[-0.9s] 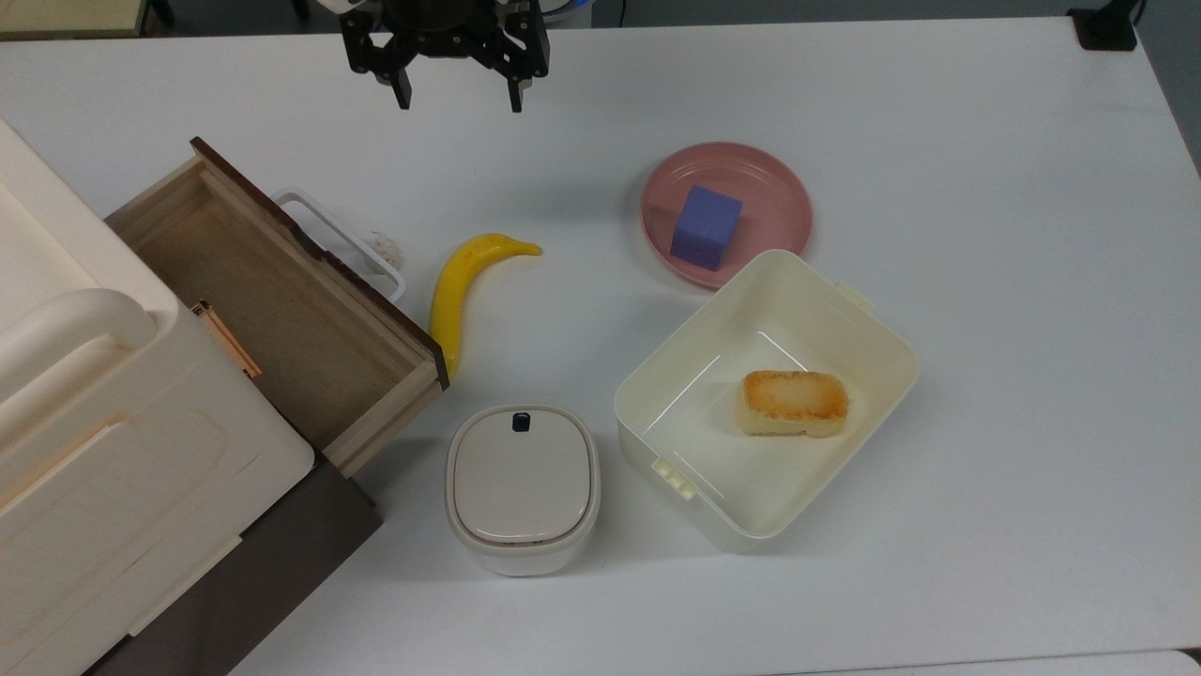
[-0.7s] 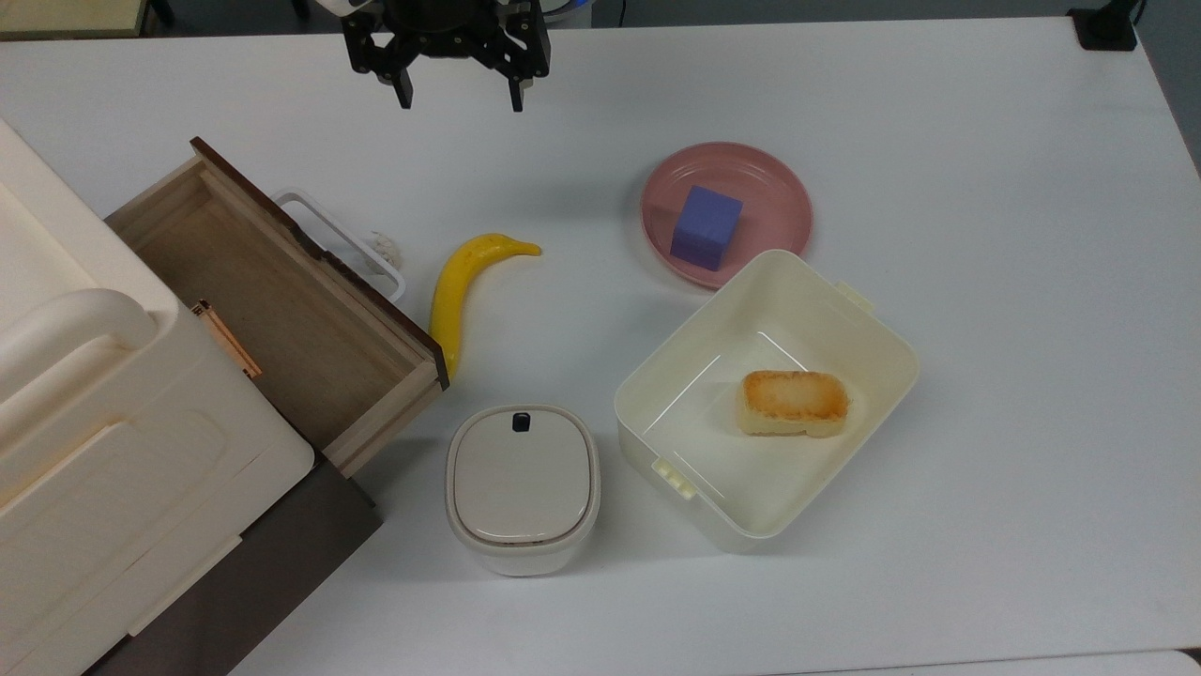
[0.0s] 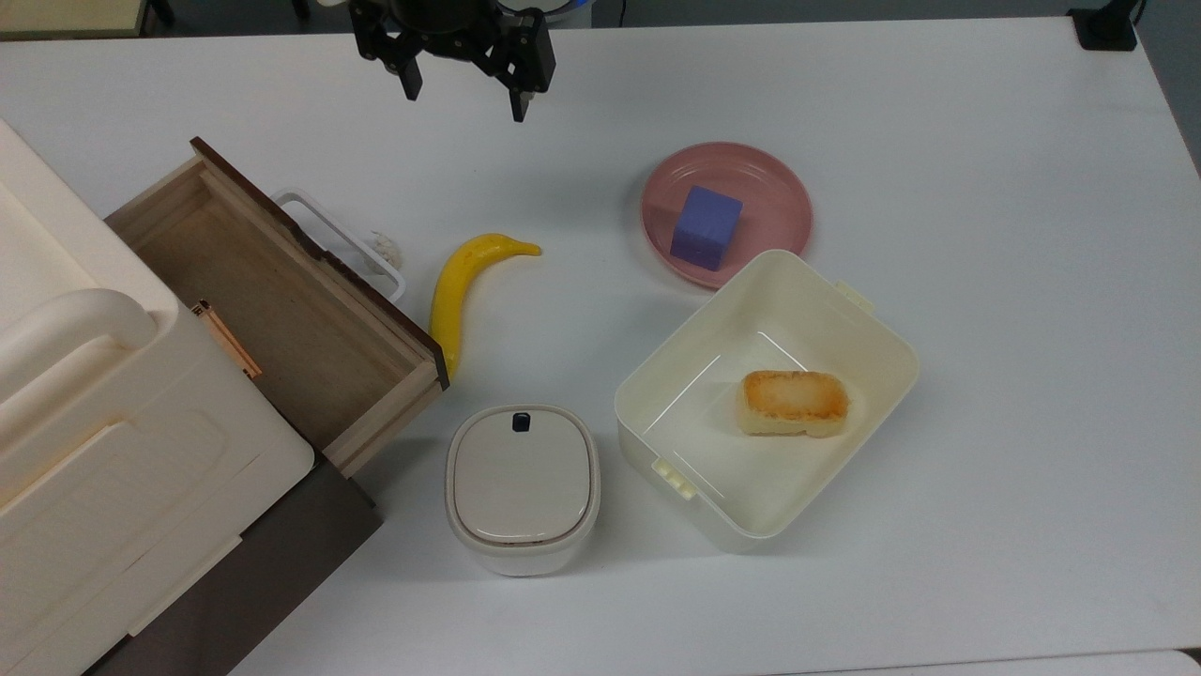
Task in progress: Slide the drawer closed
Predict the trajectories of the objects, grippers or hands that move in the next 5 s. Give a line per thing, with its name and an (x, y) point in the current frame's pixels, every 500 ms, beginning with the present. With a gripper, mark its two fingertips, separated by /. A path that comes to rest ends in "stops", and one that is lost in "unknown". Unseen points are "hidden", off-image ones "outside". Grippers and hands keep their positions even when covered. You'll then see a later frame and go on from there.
wooden drawer with white handle: (267, 310) (267, 310) (266, 311) (231, 339) (188, 374) (156, 400) stops
gripper: (419, 95)/(518, 110) (422, 121)/(481, 161) (405, 183)/(405, 184) (368, 248)/(368, 249) (276, 289)/(277, 290) (248, 314)/(248, 315) (400, 260)/(406, 262) (434, 202)/(491, 202) (406, 198)/(503, 197) (368, 165)/(467, 171) (363, 115)/(462, 126)

